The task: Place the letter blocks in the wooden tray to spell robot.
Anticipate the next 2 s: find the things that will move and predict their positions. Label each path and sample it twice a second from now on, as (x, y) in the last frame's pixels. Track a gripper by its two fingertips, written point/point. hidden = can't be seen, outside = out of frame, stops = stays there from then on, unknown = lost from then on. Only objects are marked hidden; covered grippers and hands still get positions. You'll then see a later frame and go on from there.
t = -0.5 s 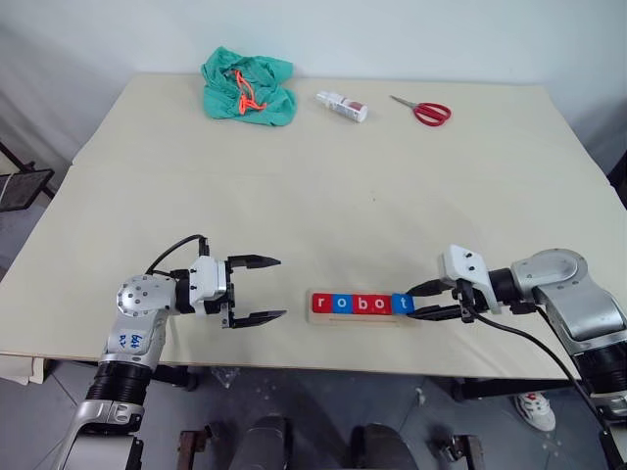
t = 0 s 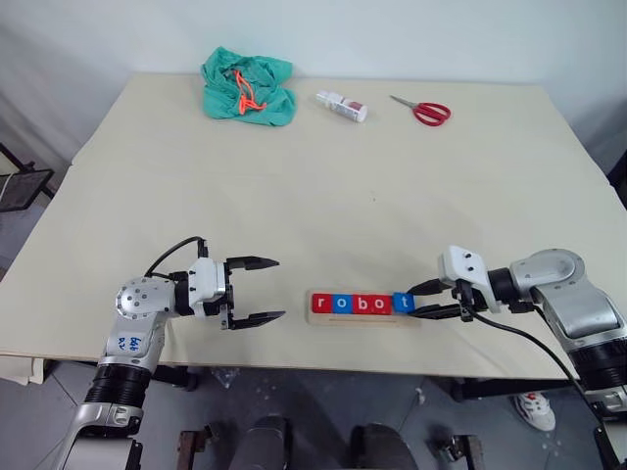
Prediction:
left gripper: (279, 263)/(285, 312) (280, 262)/(286, 311) (276, 258)/(283, 306) (257, 243)/(270, 289) (229, 230)/(247, 272)
right gripper: (407, 292)/(408, 313) (408, 273)/(408, 307) (421, 261)/(415, 299) (443, 269)/(437, 308) (470, 275)/(463, 313)

